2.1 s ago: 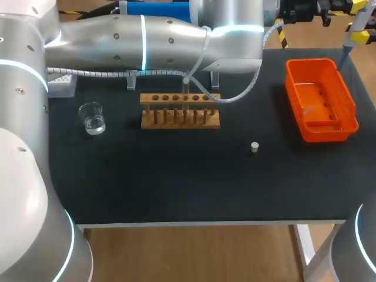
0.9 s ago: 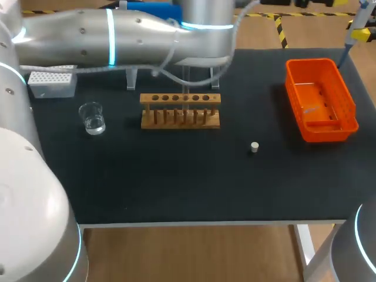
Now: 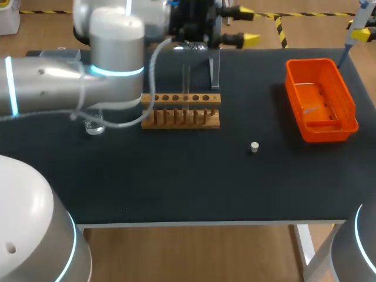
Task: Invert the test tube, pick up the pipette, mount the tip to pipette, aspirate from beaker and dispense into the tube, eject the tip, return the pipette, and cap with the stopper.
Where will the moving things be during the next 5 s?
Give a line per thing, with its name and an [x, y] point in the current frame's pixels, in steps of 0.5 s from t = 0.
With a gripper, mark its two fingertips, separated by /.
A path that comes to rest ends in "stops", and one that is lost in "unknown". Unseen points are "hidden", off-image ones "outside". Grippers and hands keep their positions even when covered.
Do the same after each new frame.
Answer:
white and blue pipette: [357, 27] [357, 27] [357, 27] [357, 27] [357, 28] [336, 40] [303, 52] [265, 57] [233, 56] [213, 53] [204, 54]
robot's left gripper: [254, 17]/[258, 39] [216, 29]/[220, 51] [199, 33]/[206, 55] stops
robot's right gripper: [351, 32]/[347, 26] [351, 32]/[347, 26] [351, 32]/[347, 26] [351, 32]/[347, 26] [351, 32]/[347, 26] [334, 44]/[330, 38] [293, 64]/[290, 57] [255, 69]/[253, 62] [223, 66]/[221, 60] [204, 63]/[201, 57] [196, 65]/[193, 59]

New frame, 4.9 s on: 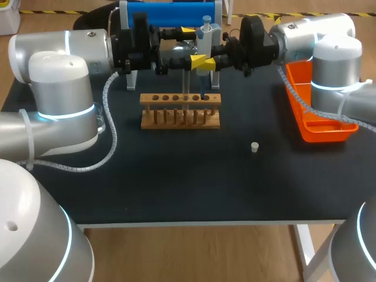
white and blue pipette: [204, 54] [201, 55] [198, 55] stops
robot's left gripper: [198, 35]/[206, 56] [199, 37]/[205, 54] [200, 39]/[204, 52] [200, 41]/[203, 50] stops
robot's right gripper: [196, 65]/[193, 59] [192, 66]/[189, 60] [190, 66]/[187, 60] [188, 66]/[185, 60] [188, 67]/[185, 61] [188, 67]/[185, 61] [204, 70]/[194, 50] [217, 54]/[215, 34] [200, 34]/[204, 16] [196, 29]/[202, 12] [194, 28]/[200, 11]

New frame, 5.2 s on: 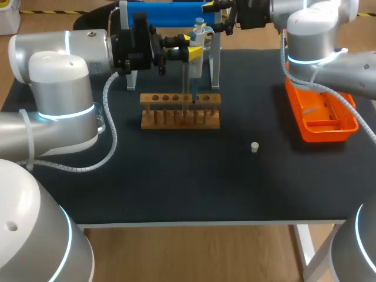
white and blue pipette: [197, 56] [197, 56] [177, 49] [147, 40] [140, 33] [138, 27] [139, 24] stops
robot's left gripper: [201, 42]/[203, 48] [201, 42]/[203, 48] [181, 34]/[184, 39] [148, 25]/[152, 29] [134, 17]/[140, 20] [135, 9]/[142, 12] [136, 6]/[143, 8] [136, 2]/[144, 3] outside/[145, 0] [139, 3]/[147, 4] [137, 7]/[145, 8]

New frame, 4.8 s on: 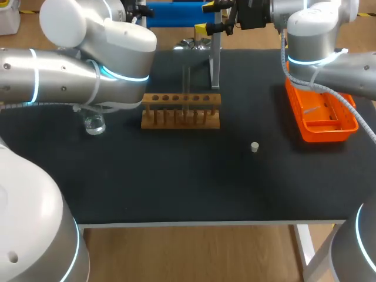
robot's left gripper: [138, 6]/[146, 7] [137, 8]/[145, 8] [139, 9]/[146, 9] [139, 14]/[146, 14] [135, 15]/[150, 15] [132, 9]/[157, 11] [136, 4]/[163, 7] [144, 15]/[167, 25] [147, 30]/[162, 47] [162, 43]/[168, 63] [172, 48]/[177, 66]

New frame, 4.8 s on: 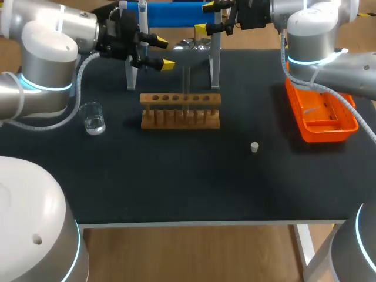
robot's left gripper: [169, 46]/[174, 64] [179, 55]/[184, 74] [181, 56]/[186, 75] [181, 57]/[186, 77] [185, 64]/[191, 85] [192, 70]/[197, 89] [193, 73]/[199, 93] stops
robot's right gripper: [194, 28]/[200, 11] [194, 28]/[200, 11] [194, 28]/[200, 11] [194, 28]/[200, 11] [194, 28]/[200, 11] [194, 28]/[200, 11] [194, 28]/[200, 11] [194, 28]/[200, 11] [194, 28]/[200, 11] [194, 28]/[200, 11] [216, 43]/[222, 24]

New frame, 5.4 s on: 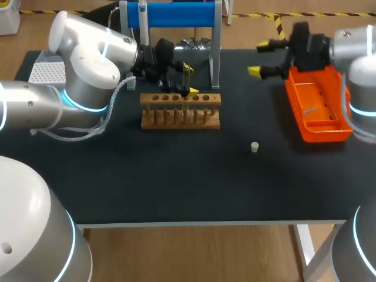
robot's right gripper: [247, 70]/[254, 50] [263, 106]/[273, 85] [260, 137]/[272, 115] [255, 148]/[269, 129] [251, 151]/[265, 133] [246, 152]/[258, 135] [246, 150]/[255, 139] [247, 149]/[254, 140] stops

